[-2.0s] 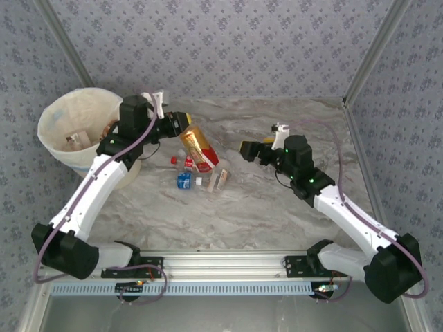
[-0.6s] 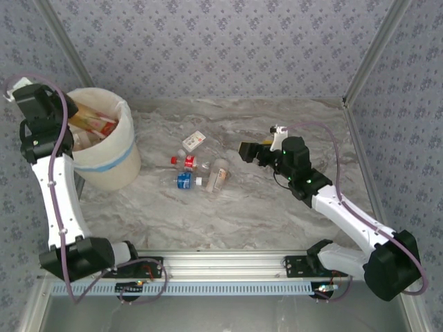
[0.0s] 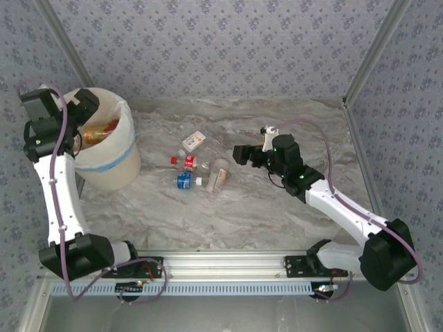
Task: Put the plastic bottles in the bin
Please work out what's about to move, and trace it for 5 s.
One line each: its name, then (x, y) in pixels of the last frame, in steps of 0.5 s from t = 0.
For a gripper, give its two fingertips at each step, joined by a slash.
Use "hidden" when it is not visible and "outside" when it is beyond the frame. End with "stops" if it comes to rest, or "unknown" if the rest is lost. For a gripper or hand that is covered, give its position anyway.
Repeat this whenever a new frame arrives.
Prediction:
clear bottle with beige label: (218, 177) (218, 177) (218, 177) hidden hidden (222, 165) (214, 155) (211, 152) (209, 151) (208, 149) hidden
robot's left gripper: (71, 119)/(89, 98) (113, 110)/(137, 97) (121, 129)/(144, 116) (121, 131)/(144, 118) (127, 131)/(149, 119) (154, 131)/(173, 121) (185, 132)/(202, 126) (200, 141)/(216, 136) (206, 139)/(216, 137) (203, 137)/(213, 135) (178, 118)/(191, 116)
robot's right gripper: (236, 147)/(257, 146) (235, 152)/(256, 155) (209, 181)/(232, 182) (212, 190)/(234, 189) (220, 190)/(234, 187) (223, 183)/(237, 179) (210, 173)/(223, 169) (204, 170)/(216, 165) (203, 169)/(215, 164) (200, 168)/(220, 158) (210, 160)/(233, 151)

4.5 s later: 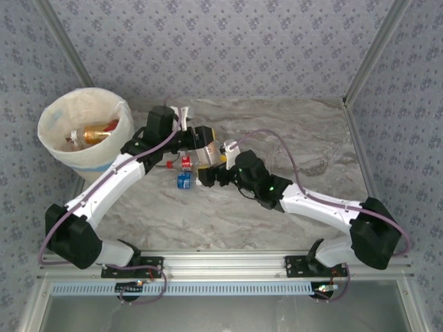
clear bottle with beige label: (208, 149) hidden hidden hidden hidden hidden hidden (80, 145) stops
robot's left gripper: (203, 137)/(213, 135) (178, 118)/(190, 116) (133, 90)/(151, 88) (51, 88)/(71, 81) (33, 111)/(51, 104) (43, 111)/(73, 101) (97, 108)/(126, 98) (151, 147)/(174, 132) (161, 184)/(176, 163) (172, 193)/(181, 171) (179, 191)/(183, 180)
robot's right gripper: (200, 168)/(221, 158) (210, 160)/(233, 151) (216, 156)/(240, 149) (213, 156)/(236, 149) (205, 152)/(228, 145) (204, 153)/(227, 146) (210, 152)/(234, 146) (234, 153)/(258, 152) (249, 154)/(274, 156) stops

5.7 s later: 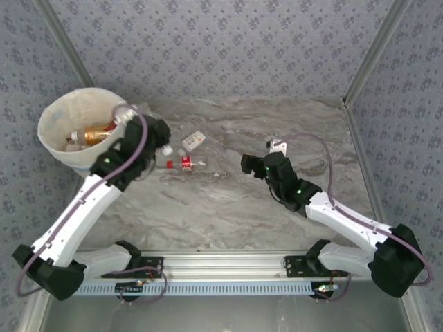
clear bottle with blue label: (152, 128) (98, 104) (100, 115) (105, 127) (105, 127) (105, 127) (105, 127) (105, 127) (105, 127) (106, 128) (107, 131)
clear bottle with red cap and label: (188, 163) (188, 163) (188, 163) (188, 163) (188, 163) (188, 163) (187, 165) (178, 141) (127, 120) (85, 119) (93, 121)
robot's left gripper: (149, 133)/(161, 126) (92, 104)/(104, 95) (77, 126)/(89, 104) (100, 117)/(116, 94) (163, 151)/(185, 136) (180, 177)/(194, 158) (183, 174)/(194, 159) (178, 162)/(191, 155) (100, 107)/(116, 99) (73, 126)/(88, 116) (68, 114)/(92, 97)

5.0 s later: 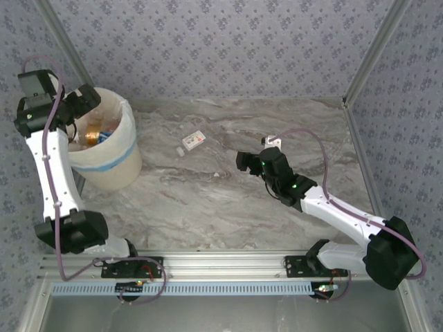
square clear bottle with white label: (192, 142) (192, 142) (192, 142) (192, 142) (192, 142) (195, 145) (168, 99) (73, 107) (77, 126) (80, 137) (77, 132)
robot's left gripper: (68, 114)/(92, 97) (135, 111)/(160, 103) (184, 117)/(206, 120) (192, 124)/(209, 136) (195, 127)/(209, 139) (201, 139)/(209, 145) (169, 78)/(183, 83) (55, 93)/(71, 87) (53, 113)/(81, 97) (133, 139)/(161, 139) (125, 167)/(150, 166)
robot's right gripper: (242, 153)/(266, 155) (242, 153)/(266, 154) (245, 152)/(269, 154) (254, 153)/(279, 156) (258, 155)/(283, 158) (261, 154)/(285, 158) (260, 152)/(285, 157) (253, 152)/(277, 156) (255, 152)/(279, 155) (293, 145)/(320, 151) (301, 167)/(325, 171)

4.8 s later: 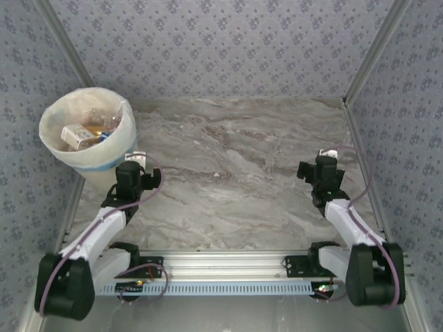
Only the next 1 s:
gold and red bottle: (96, 134) (86, 121) (86, 121)
clear bottle with blue label: (107, 131) (98, 116) (98, 116)
clear bottle with red cap and label: (95, 122) (82, 110) (82, 110)
square clear bottle with white label: (80, 137) (71, 125) (71, 125)
cream bin with white liner: (92, 138) (82, 127) (82, 127)
robot's left gripper: (129, 168)/(154, 168) (126, 161)/(149, 160) (125, 160)/(148, 157)
robot's right gripper: (306, 164)/(331, 170) (294, 160)/(318, 162) (295, 157)/(319, 159)

